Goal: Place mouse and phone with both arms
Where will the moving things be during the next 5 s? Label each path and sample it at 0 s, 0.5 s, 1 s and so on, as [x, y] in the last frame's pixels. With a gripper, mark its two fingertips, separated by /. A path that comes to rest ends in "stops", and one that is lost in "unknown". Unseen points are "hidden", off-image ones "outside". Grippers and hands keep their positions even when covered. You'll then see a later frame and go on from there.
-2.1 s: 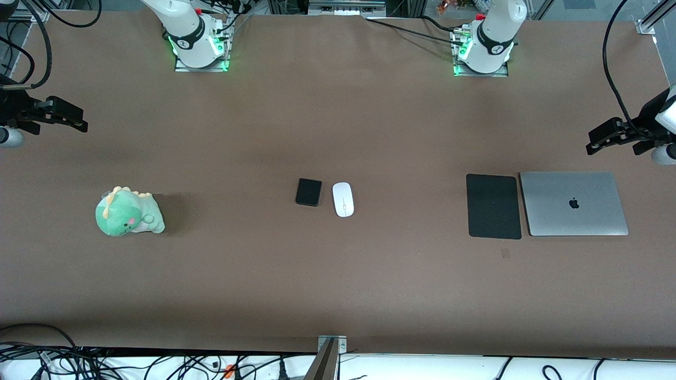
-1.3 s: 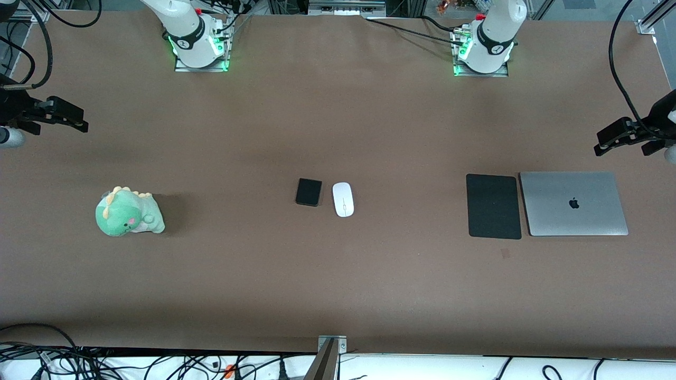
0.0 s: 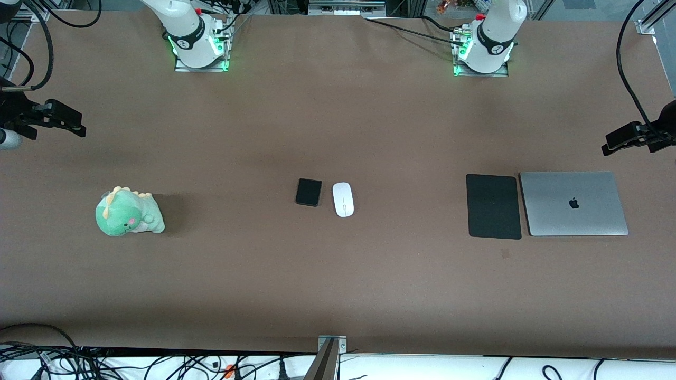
robot's left gripper: [605, 151]/[648, 148] [608, 150]/[651, 146] [606, 149]/[650, 146] [605, 150]/[648, 147] [603, 150]/[646, 147] [556, 178]/[594, 175] [433, 209]/[464, 203] [347, 210]/[376, 205] [331, 203]/[359, 198] stops
robot's right gripper: [38, 135]/[82, 133] [37, 135]/[82, 133] [37, 135]/[82, 133] [37, 135]/[82, 133] [38, 135]/[82, 133] [37, 136]/[82, 134] [35, 137]/[80, 135] [36, 141]/[81, 139] [53, 154]/[100, 150] [68, 159]/[114, 154] [99, 160]/[140, 157]

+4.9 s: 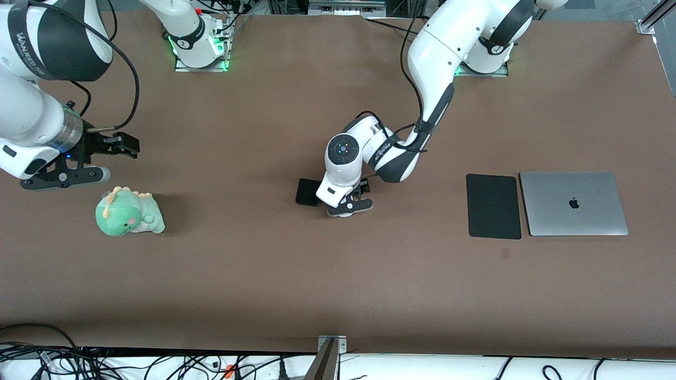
white computer mouse: [343, 199] hidden hidden hidden hidden [510, 222] [504, 216] [496, 209] stops
robot's left gripper: [330, 199]/[357, 194] [334, 199]/[354, 195] [336, 201]/[354, 198] [379, 226]/[398, 220] [461, 239]/[482, 234] [509, 227]/[529, 226] [490, 214]/[509, 214] [486, 207]/[506, 209] [500, 216]/[530, 217] [553, 192]/[590, 190] [581, 169]/[624, 166]
robot's right gripper: [90, 159]/[132, 155] [128, 168]/[166, 167] [146, 179]/[181, 178] [170, 185]/[203, 188] [221, 194]/[252, 202] [265, 195]/[294, 202] [282, 191]/[309, 196] [287, 193]/[314, 197] [290, 194]/[317, 198] [294, 194]/[320, 198] [295, 197]/[317, 200]

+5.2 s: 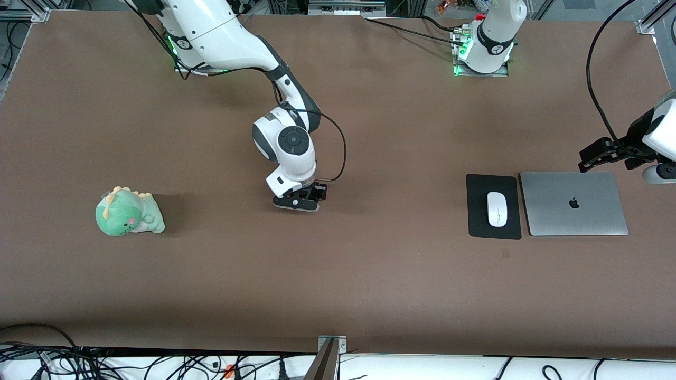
small black phone: [308, 192] [273, 208] [218, 221] [201, 216] [195, 214] stops
robot's right gripper: [293, 198]/[314, 201] [257, 213]/[281, 215] [202, 228]/[226, 228] [182, 222]/[205, 220] [180, 220]/[206, 218] [173, 221]/[202, 219] [141, 203]/[174, 202] [104, 166]/[140, 165] [77, 145]/[115, 146] [48, 135]/[89, 136] [47, 134]/[88, 136]

